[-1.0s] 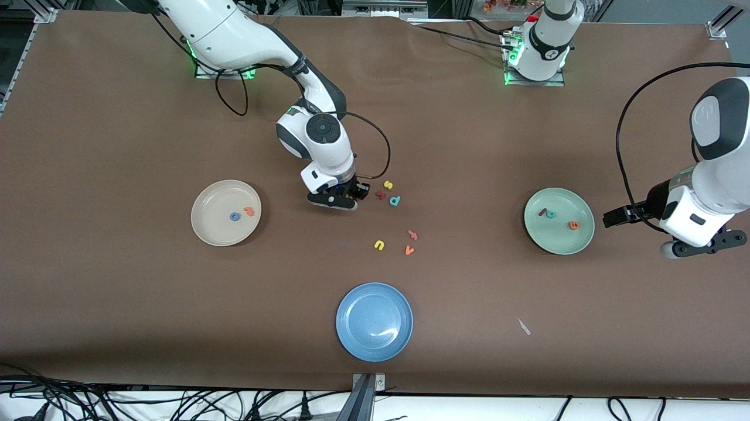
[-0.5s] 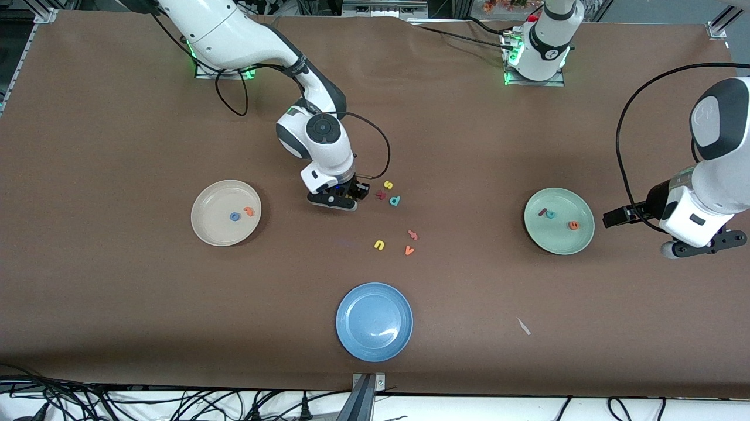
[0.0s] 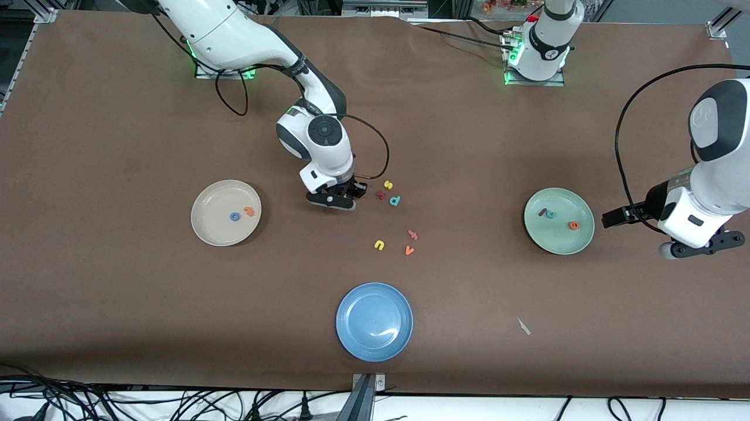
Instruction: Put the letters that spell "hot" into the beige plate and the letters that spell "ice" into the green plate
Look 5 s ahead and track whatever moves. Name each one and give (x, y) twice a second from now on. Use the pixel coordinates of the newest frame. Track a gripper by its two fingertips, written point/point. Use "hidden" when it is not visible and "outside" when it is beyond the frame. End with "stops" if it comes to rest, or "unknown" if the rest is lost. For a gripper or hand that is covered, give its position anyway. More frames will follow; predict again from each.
robot's right gripper: (340, 197)/(351, 199) (344, 198)/(347, 199) (329, 203)/(332, 204) (277, 199)/(280, 199) (231, 193)/(234, 193) (214, 189)/(217, 188) (206, 189)/(215, 188) (191, 191)/(222, 186) (169, 192)/(203, 189) (136, 167)/(175, 165) (107, 149)/(151, 147)

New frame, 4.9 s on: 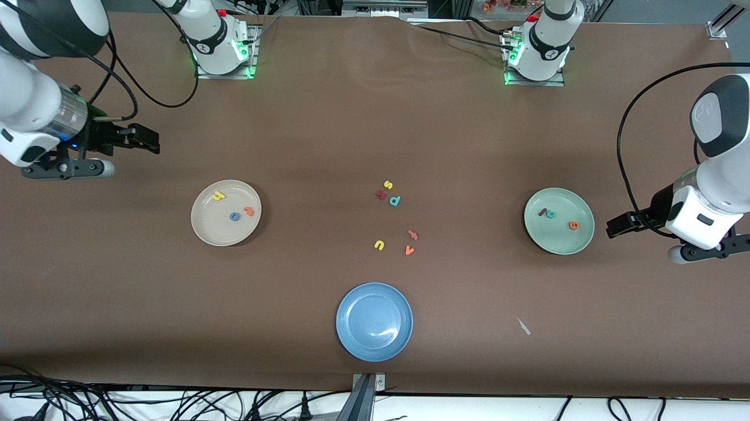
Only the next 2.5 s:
robot's right gripper: (113, 151)/(155, 149) (97, 140)/(142, 138) (97, 140)/(142, 139) (95, 140)/(139, 139) (86, 141)/(131, 140) (78, 140)/(123, 140)

